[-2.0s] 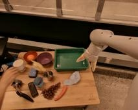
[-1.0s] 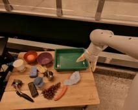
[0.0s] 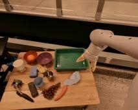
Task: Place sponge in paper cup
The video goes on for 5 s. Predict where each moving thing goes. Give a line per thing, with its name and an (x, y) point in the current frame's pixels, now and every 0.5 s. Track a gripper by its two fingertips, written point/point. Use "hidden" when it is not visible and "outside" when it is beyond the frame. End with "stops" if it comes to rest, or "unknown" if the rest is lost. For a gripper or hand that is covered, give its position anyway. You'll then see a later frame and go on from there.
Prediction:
robot's right gripper: (79, 62)/(94, 70) (79, 62)/(94, 70) (72, 59)/(87, 65) (63, 57)/(78, 62) (61, 56)/(76, 61) (48, 55)/(63, 57) (36, 55)/(51, 56) (34, 55)/(49, 56) (28, 57)/(44, 57) (23, 61)/(39, 61) (22, 64)/(37, 63)

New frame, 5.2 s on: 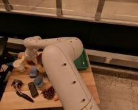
blue sponge: (33, 72) (33, 72) (33, 72) (34, 72) (34, 72) (34, 72) (33, 72) (33, 72) (33, 72) (32, 72) (30, 73)
robot's right gripper: (22, 64)/(37, 63) (22, 64)/(37, 64) (25, 67)/(39, 67) (25, 67)/(39, 67) (24, 68)/(38, 66) (24, 68)/(37, 66) (24, 66)/(38, 63) (22, 67)/(36, 64) (23, 69)/(37, 66) (25, 71)/(37, 68) (28, 70)/(32, 69)

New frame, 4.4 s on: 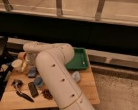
blue sponge: (32, 72) (30, 73) (28, 73) (27, 71) (28, 63) (26, 60) (23, 59) (21, 59) (19, 58) (17, 58) (16, 59)
robot's right gripper: (24, 70)/(37, 67) (27, 70)/(33, 69) (29, 70)/(30, 70) (30, 65)/(31, 65) (33, 58)/(33, 58) (28, 50)/(28, 50) (28, 51)/(29, 51) (26, 53)/(27, 53) (25, 52)/(25, 52) (22, 52)/(23, 52) (21, 52)/(22, 52)

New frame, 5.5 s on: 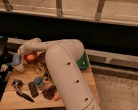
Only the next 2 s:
robot's right gripper: (21, 53)/(22, 53) (22, 54)/(23, 54) (19, 55)/(27, 54) (16, 55)/(30, 54) (16, 55)/(31, 54)

